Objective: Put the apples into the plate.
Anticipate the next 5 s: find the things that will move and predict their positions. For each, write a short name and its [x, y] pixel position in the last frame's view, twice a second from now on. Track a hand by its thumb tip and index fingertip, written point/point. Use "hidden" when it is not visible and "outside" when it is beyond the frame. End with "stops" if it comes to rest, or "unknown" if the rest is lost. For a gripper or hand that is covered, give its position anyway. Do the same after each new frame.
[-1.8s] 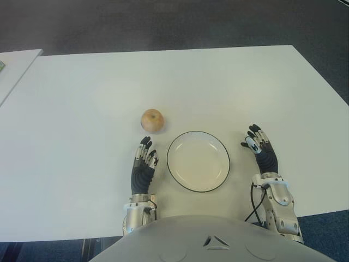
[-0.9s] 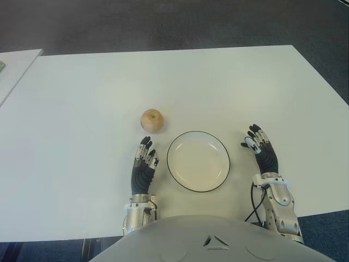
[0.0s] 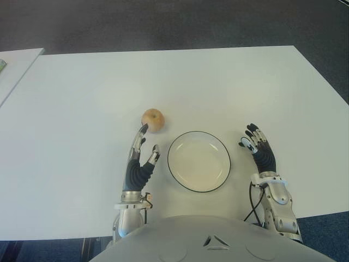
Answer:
left robot hand: [156, 145]/[147, 124] [166, 148]/[156, 121] [172, 144]/[161, 112] [165, 129]/[159, 97] [165, 128]/[163, 99] [166, 129]/[165, 102] [167, 130]/[166, 103] [167, 131]/[167, 105] [168, 132]/[167, 107] stops
right robot hand: [242, 138]/[251, 124] [240, 136]/[249, 122] [239, 134]/[248, 121] [239, 132]/[247, 120] [239, 133]/[246, 120] [238, 133]/[247, 120] [238, 135]/[247, 121] [237, 136]/[247, 121] [236, 138]/[247, 122] [236, 139]/[248, 123] [234, 142]/[248, 124]

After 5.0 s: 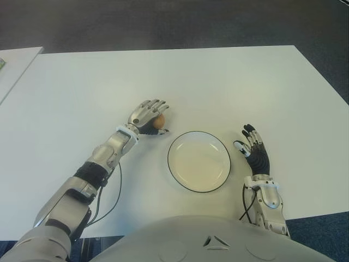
yellow-red apple: [153, 121] [153, 120] [154, 118] [155, 116] [154, 114] [155, 114] [159, 111] [168, 98] [180, 103] [198, 128] [198, 147]
left robot hand: [169, 130]/[169, 106] [169, 129]/[169, 104] [170, 129]/[167, 108] [171, 129]/[166, 110] [172, 125]/[165, 108] [173, 125]/[166, 108] [176, 124]/[169, 106] [187, 114]/[180, 91] [198, 123]/[194, 95] [214, 152]/[214, 121] [212, 170]/[213, 141]
right robot hand: [234, 142]/[248, 124] [236, 144]/[249, 126] [237, 144]/[250, 126] [238, 145]/[251, 127] [240, 144]/[253, 128] [240, 143]/[254, 127] [239, 143]/[254, 125] [241, 141]/[254, 124] stops

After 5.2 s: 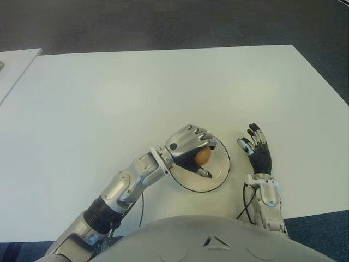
yellow-red apple: [198, 154] [196, 156] [190, 157] [193, 155] [193, 154] [192, 155] [193, 156] [193, 157] stops
left robot hand: [212, 177]/[213, 148] [209, 179]/[210, 151] [203, 179]/[203, 153] [207, 176]/[207, 150] [209, 175]/[213, 141] [210, 175]/[217, 136] [210, 174]/[217, 136] [210, 173]/[215, 136] [209, 172]/[213, 136] [209, 170]/[212, 134] [198, 148]/[195, 120]
right robot hand: [238, 140]/[253, 123] [236, 139]/[251, 123] [234, 139]/[250, 122] [232, 137]/[247, 120] [231, 136]/[246, 119] [230, 136]/[245, 118] stops

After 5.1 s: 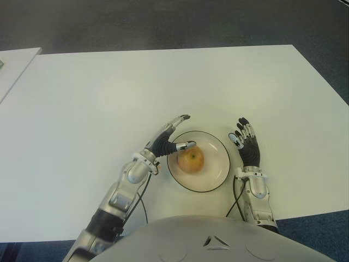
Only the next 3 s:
left robot hand: [196, 143]/[190, 117] [182, 128]/[177, 112] [168, 136]/[164, 119] [154, 144]/[150, 126] [158, 144]/[154, 125] [160, 137]/[156, 120] [162, 133]/[158, 119]
right robot hand: [229, 134]/[243, 117] [228, 134]/[242, 118] [229, 136]/[242, 119] [229, 138]/[243, 120] [234, 139]/[246, 122] [239, 140]/[249, 124] [240, 141]/[249, 125]

